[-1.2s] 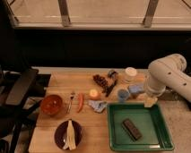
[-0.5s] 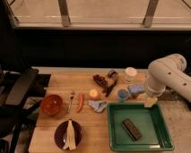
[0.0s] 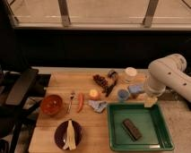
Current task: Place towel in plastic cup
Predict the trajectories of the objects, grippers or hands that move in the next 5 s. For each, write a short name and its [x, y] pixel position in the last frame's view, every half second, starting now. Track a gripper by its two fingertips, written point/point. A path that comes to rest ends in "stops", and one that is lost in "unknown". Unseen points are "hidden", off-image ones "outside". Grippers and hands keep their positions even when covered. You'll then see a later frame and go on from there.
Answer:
robot's right gripper: [146, 108]/[142, 90] [146, 108]/[142, 90] [146, 108]/[142, 90] [138, 104]/[133, 87] [117, 102]/[112, 86] [112, 102]/[107, 86] [107, 107]/[103, 92] [103, 110]/[100, 94] [101, 113]/[99, 98] [98, 115]/[96, 100] [94, 116]/[91, 101]

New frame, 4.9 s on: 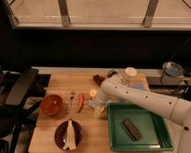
light blue towel: [98, 106] [98, 106] [99, 107] [102, 100] [107, 89] [113, 86] [120, 88] [126, 93] stops
robot's right gripper: [95, 116]/[93, 101] [93, 117]/[90, 105] [93, 111]/[93, 109] [94, 106]/[94, 105] [98, 92]/[98, 91] [111, 84]/[111, 83] [115, 88]/[115, 87] [119, 94]/[119, 89] [122, 101]/[120, 86] [121, 100]/[118, 84] [124, 98]/[120, 81]

